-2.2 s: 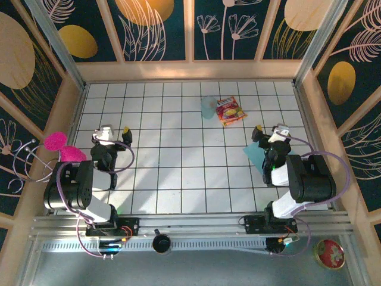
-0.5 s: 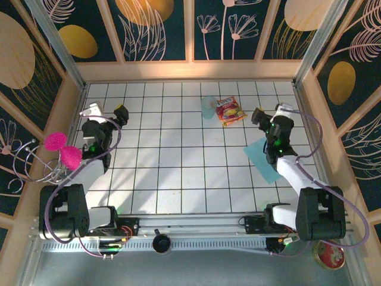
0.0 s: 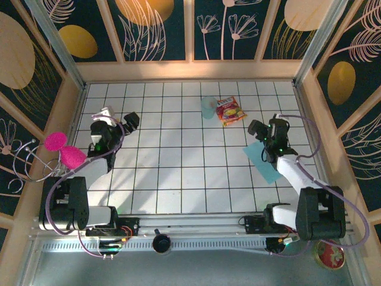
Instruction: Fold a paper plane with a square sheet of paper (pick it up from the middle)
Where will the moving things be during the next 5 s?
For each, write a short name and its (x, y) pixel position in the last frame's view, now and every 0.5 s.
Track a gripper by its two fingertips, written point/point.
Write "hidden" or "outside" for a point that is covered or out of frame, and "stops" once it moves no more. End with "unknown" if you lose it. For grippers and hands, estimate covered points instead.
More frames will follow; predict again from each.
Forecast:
light blue square sheet of paper: (270, 157) (270, 157) (254, 152) (201, 148) (197, 148) (197, 149) (196, 154) (194, 157) (194, 154) stops
robot's left gripper: (119, 119)/(134, 113) (141, 122)/(157, 119) (154, 124)/(169, 121) (155, 124)/(170, 120) (164, 134)/(176, 129) (170, 140)/(181, 134) (176, 148)/(185, 144) (175, 156)/(183, 152) (176, 150)/(185, 148) (179, 150)/(188, 147) (179, 153)/(186, 150)
robot's right gripper: (255, 124)/(273, 133) (254, 136)/(269, 147) (233, 136)/(248, 145) (189, 142)/(204, 144) (208, 135)/(220, 139) (200, 134)/(211, 137) (203, 143)/(212, 151) (202, 141)/(211, 146) (204, 143)/(213, 147) (205, 146)/(213, 149) (205, 146)/(212, 149)

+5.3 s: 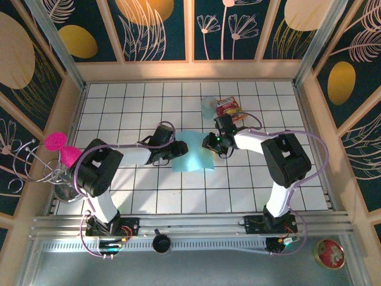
light blue square sheet of paper: (193, 151) (191, 152) (188, 151) (186, 151) (186, 152) (192, 130) (193, 132) (195, 134) (203, 133) (195, 147) (195, 149)
robot's left gripper: (179, 152)/(186, 150) (177, 153)/(186, 149) (177, 153)/(188, 147) (177, 153)/(187, 147) (179, 151)/(184, 149) (188, 129)/(191, 127) (190, 132)/(192, 130) (187, 133)/(191, 130) (171, 134)/(180, 127) (167, 140)/(178, 133) (171, 148)/(181, 141)
robot's right gripper: (204, 146)/(210, 149) (202, 146)/(207, 148) (194, 148)/(199, 150) (190, 149)/(194, 151) (201, 141)/(205, 145) (203, 128)/(209, 134) (199, 129)/(203, 133) (203, 134)/(203, 134) (210, 124)/(210, 124) (191, 136)/(192, 136) (199, 146)/(199, 146)

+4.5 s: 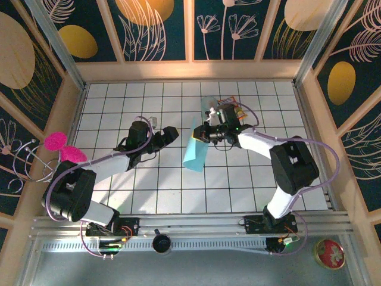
robot's left gripper: (167, 140)/(178, 133) (171, 148)/(181, 141) (181, 150)/(190, 146) (183, 151)/(190, 149) (182, 152)/(188, 150) (182, 152)/(189, 151) (182, 153)/(189, 151) (182, 153)/(189, 151) (182, 153)/(190, 152) (182, 153)/(189, 152) (179, 149)/(188, 147)
robot's right gripper: (192, 135)/(192, 136) (199, 146)/(199, 146) (200, 148)/(200, 148) (199, 149)/(200, 149) (205, 138)/(209, 140) (207, 139)/(211, 141) (207, 140)/(211, 143) (207, 141)/(211, 143) (201, 148)/(203, 149) (199, 152)/(200, 152) (200, 152)/(201, 153)

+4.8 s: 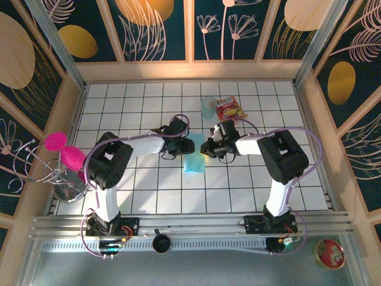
robot's left gripper: (182, 151)/(191, 150) (183, 140)/(190, 139) (195, 150)/(196, 150) (192, 154)/(193, 154) (179, 156)/(180, 155) (193, 146)/(195, 145) (186, 146)/(187, 146) (184, 142)/(185, 141) (188, 142)/(189, 141) (176, 134)/(177, 133) (191, 136)/(193, 136)

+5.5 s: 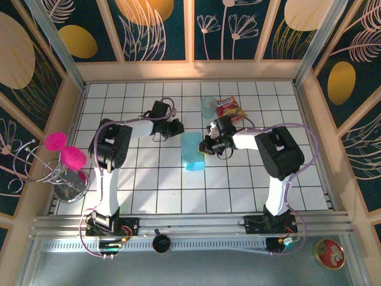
light blue square sheet of paper: (193, 151) (193, 148) (195, 147) (195, 147) (195, 147) (195, 147) (195, 147) (195, 147) stops
robot's left gripper: (181, 131)/(182, 131) (177, 129)/(179, 128) (187, 139)/(188, 139) (191, 152)/(192, 151) (188, 158)/(189, 157) (190, 156)/(191, 155) (191, 164)/(192, 163) (191, 159)/(192, 159) (193, 156)/(194, 156) (186, 165)/(187, 164) (184, 146)/(188, 145)
robot's right gripper: (200, 152)/(200, 152) (201, 148)/(201, 148) (201, 146)/(201, 146) (201, 146)/(201, 146) (201, 146)/(201, 146) (201, 146)/(201, 146) (201, 146)/(201, 146) (201, 146)/(201, 146) (201, 146)/(201, 146) (201, 146)/(202, 146) (201, 142)/(203, 143)

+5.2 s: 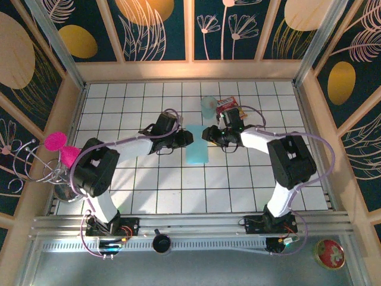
robot's right gripper: (202, 137)/(209, 140) (208, 148)/(214, 152) (206, 149)/(211, 153) (203, 155)/(207, 157) (204, 156)/(205, 156) (206, 160)/(206, 160) (205, 159)/(205, 159) (198, 149)/(198, 149) (199, 150)/(199, 151) (197, 150)/(198, 150) (196, 149)/(196, 149)

